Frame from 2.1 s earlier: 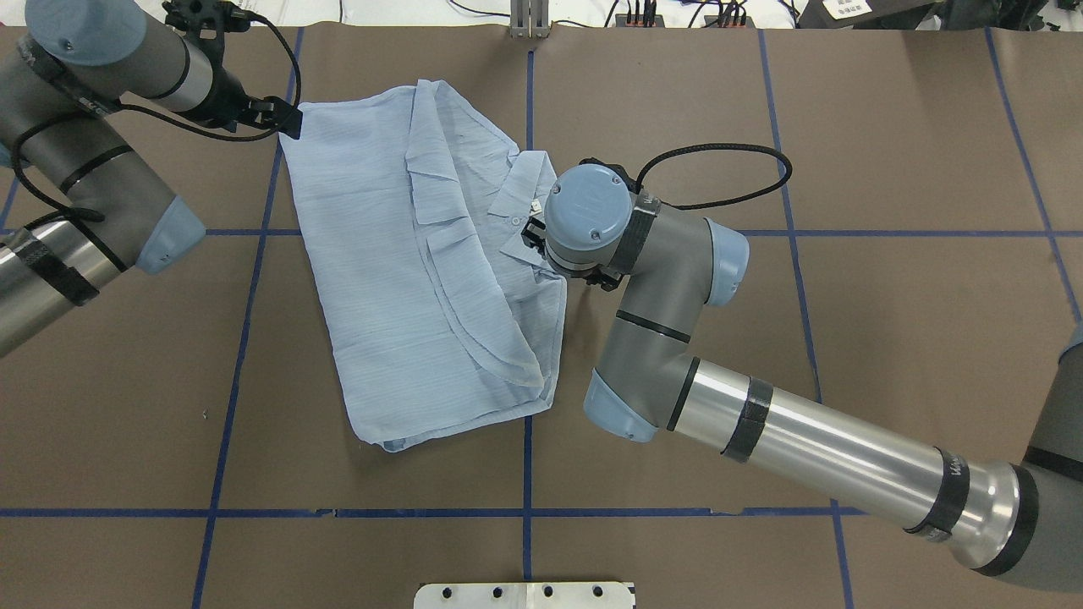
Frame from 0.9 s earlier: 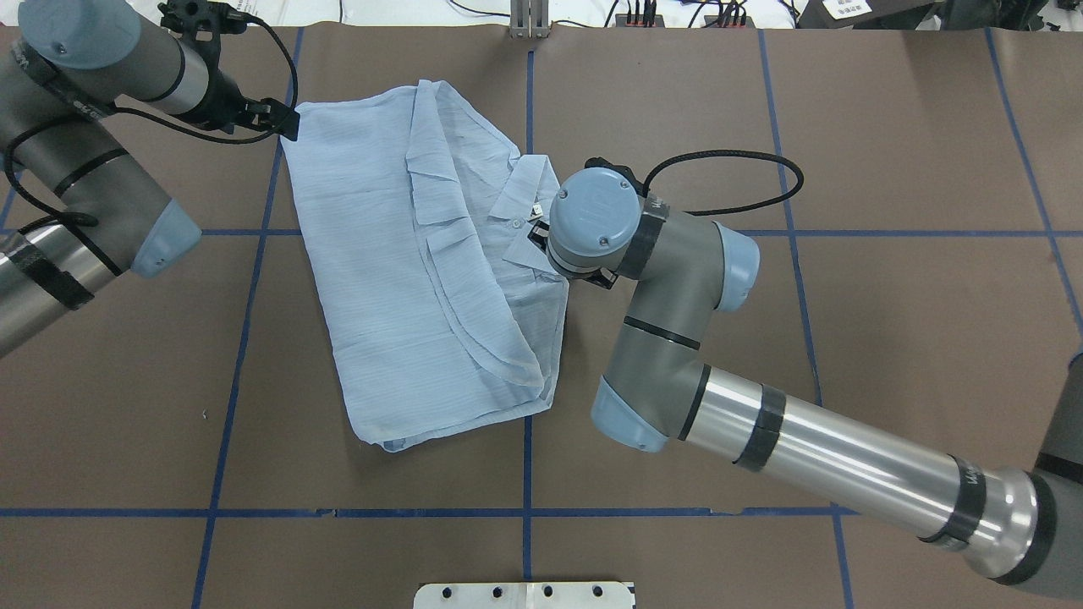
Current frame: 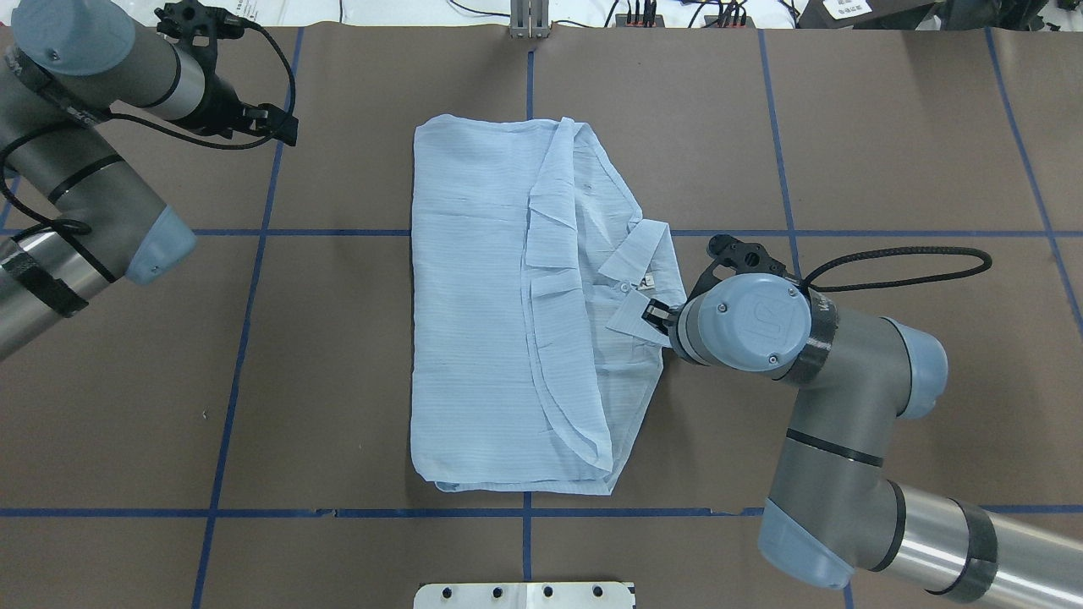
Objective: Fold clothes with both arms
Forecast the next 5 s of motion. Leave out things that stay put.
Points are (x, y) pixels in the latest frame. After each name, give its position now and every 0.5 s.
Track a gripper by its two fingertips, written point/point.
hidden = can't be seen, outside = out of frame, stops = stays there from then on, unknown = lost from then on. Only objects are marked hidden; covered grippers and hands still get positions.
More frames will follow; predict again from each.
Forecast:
robot's right gripper: (678, 335)/(678, 336) (672, 325)/(704, 336) (607, 332)/(675, 334) (540, 374)/(604, 355) (517, 387)/(576, 360) (528, 400)/(584, 370) (541, 408)/(596, 378) (551, 413)/(606, 382) (571, 411)/(625, 378) (653, 395)/(704, 357) (715, 400)/(767, 360)

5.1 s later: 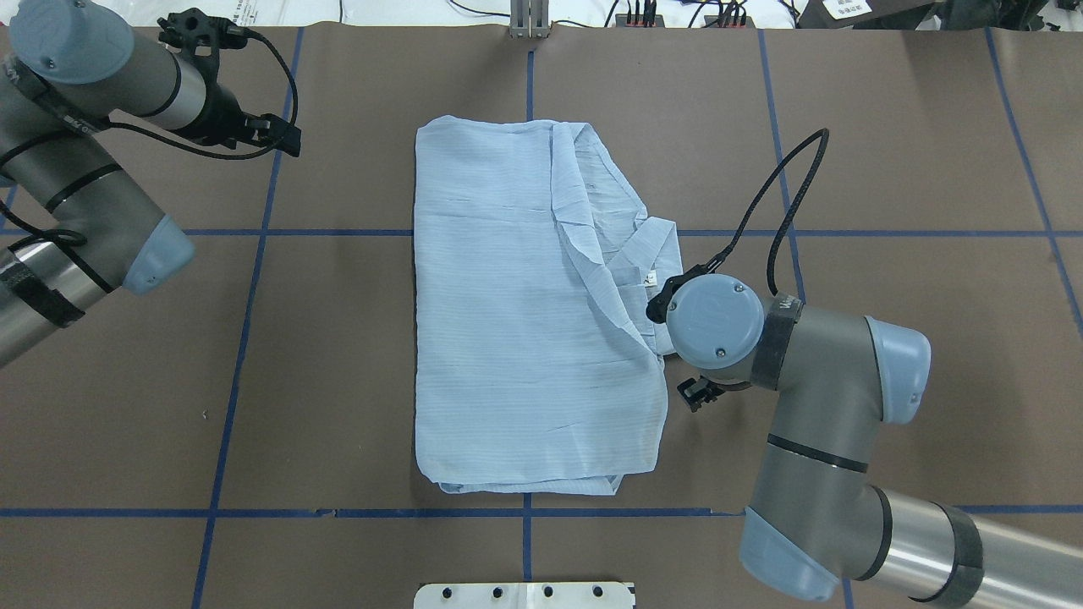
robot's left gripper: (239, 142)/(297, 150) (242, 144)/(299, 151) (242, 145)/(299, 152) (242, 145)/(300, 153) (243, 145)/(301, 153) (264, 161)/(321, 166) (332, 259)/(389, 259) (366, 365)/(425, 361) (385, 433)/(445, 428) (407, 451)/(450, 446) (435, 452)/(435, 452)
robot's right gripper: (711, 392)/(764, 353) (628, 344)/(683, 310) (595, 332)/(648, 299) (612, 320)/(662, 286) (698, 273)/(745, 233) (725, 244)/(778, 210) (706, 264)/(772, 250) (686, 320)/(754, 321) (692, 344)/(757, 348) (691, 350)/(755, 354) (688, 355)/(753, 360)

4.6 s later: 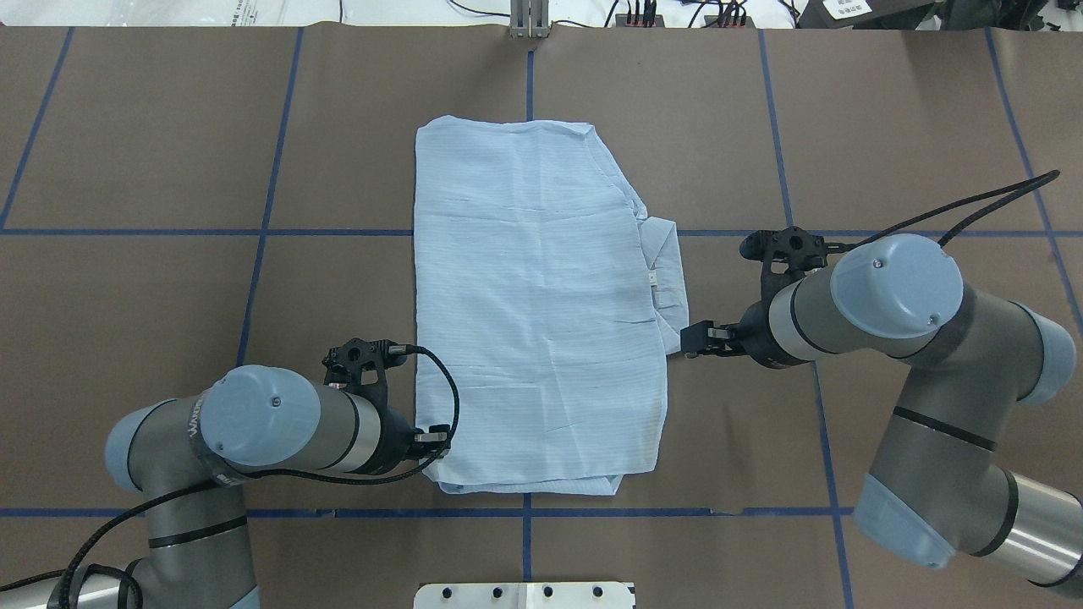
robot's left gripper: (413, 451)/(448, 447) (436, 453)/(436, 453) (415, 460)/(450, 456) (419, 473)/(456, 470) (431, 481)/(456, 479) (447, 479)/(448, 479) stops
robot's right gripper: (691, 350)/(755, 354) (687, 356)/(752, 362) (684, 359)/(748, 365) (683, 359)/(748, 366) (682, 362)/(747, 368) (664, 380)/(727, 398) (619, 442)/(674, 481) (590, 460)/(636, 508) (586, 451)/(629, 500) (580, 449)/(623, 497) (576, 449)/(614, 495)

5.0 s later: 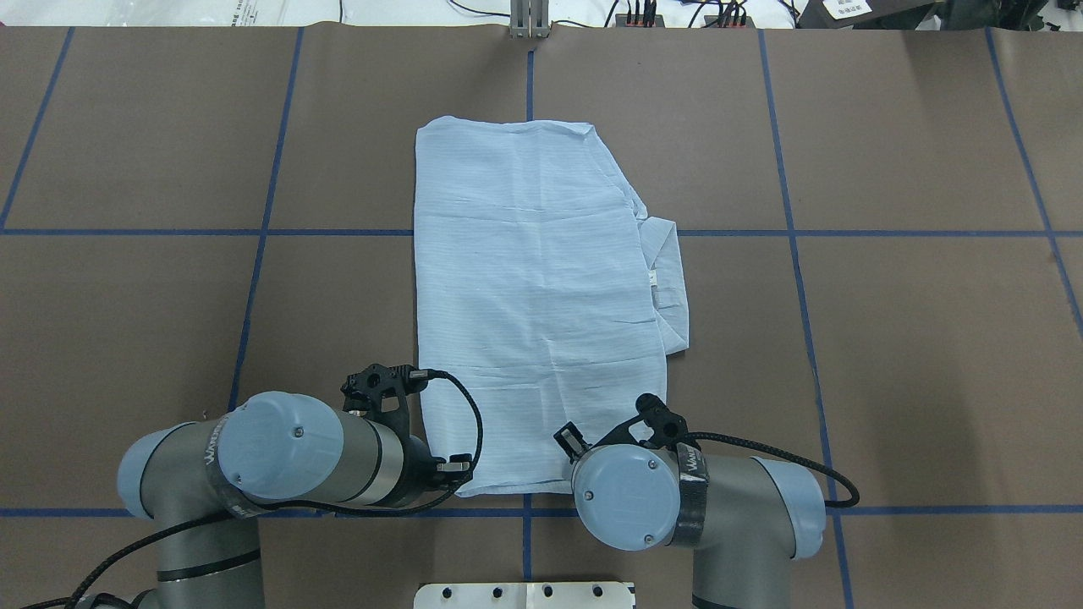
light blue shirt: (538, 306) (538, 306) (540, 316) (542, 351) (544, 368) (539, 331) (536, 316) (536, 305) (535, 294) stops
robot's left gripper: (452, 480)/(453, 480) (453, 480)/(454, 480) (456, 483)/(457, 483) (447, 515)/(448, 515) (434, 512)/(434, 512) (432, 378)/(432, 378) (435, 270)/(435, 270) (439, 232)/(440, 232) (436, 216)/(437, 215) (431, 208)/(432, 208) (415, 202)/(454, 200)
robot's right gripper: (576, 449)/(614, 495) (589, 465)/(594, 471) (597, 454)/(598, 455) (628, 492)/(629, 493) (613, 486)/(614, 487) (596, 354)/(597, 355) (571, 255)/(572, 255) (563, 223)/(564, 223) (564, 220)/(565, 221) (566, 217)/(569, 219) (552, 192)/(596, 209)

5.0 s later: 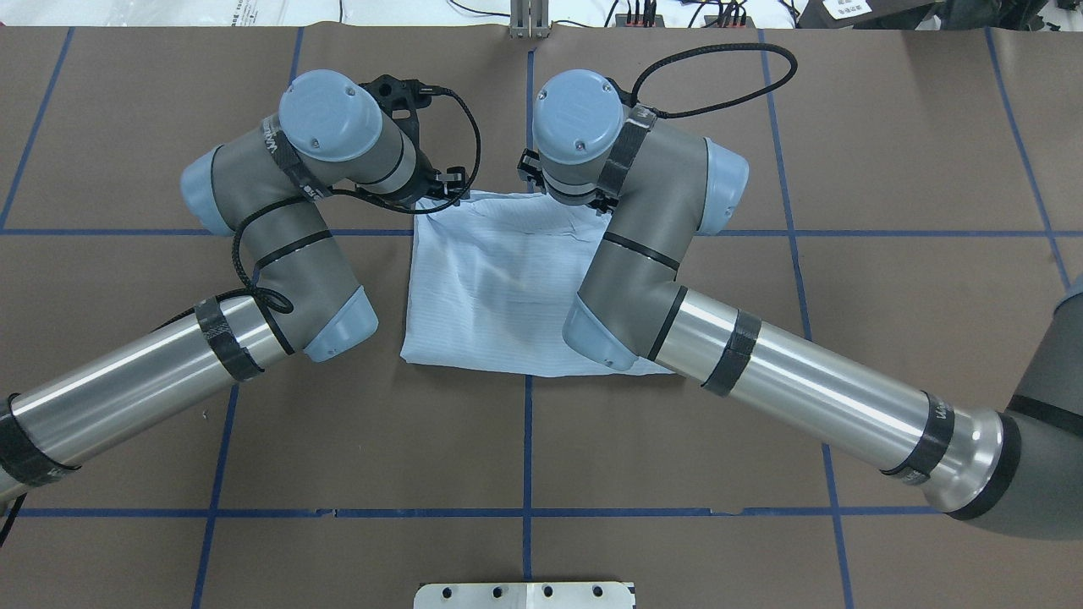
robot's left gripper: (415, 202)/(454, 200) (413, 219)/(471, 218) (414, 239)/(470, 242) (401, 194)/(458, 195) (401, 171)/(459, 172) (325, 163)/(388, 177) (220, 173)/(284, 198) (82, 174)/(146, 205) outside outside outside
robot's right gripper: (552, 192)/(596, 209) (556, 197)/(615, 212) (555, 198)/(614, 211) (555, 196)/(615, 209) (584, 197)/(645, 204) (694, 185)/(757, 177) (829, 179)/(894, 160) (951, 220)/(1016, 197) outside outside outside

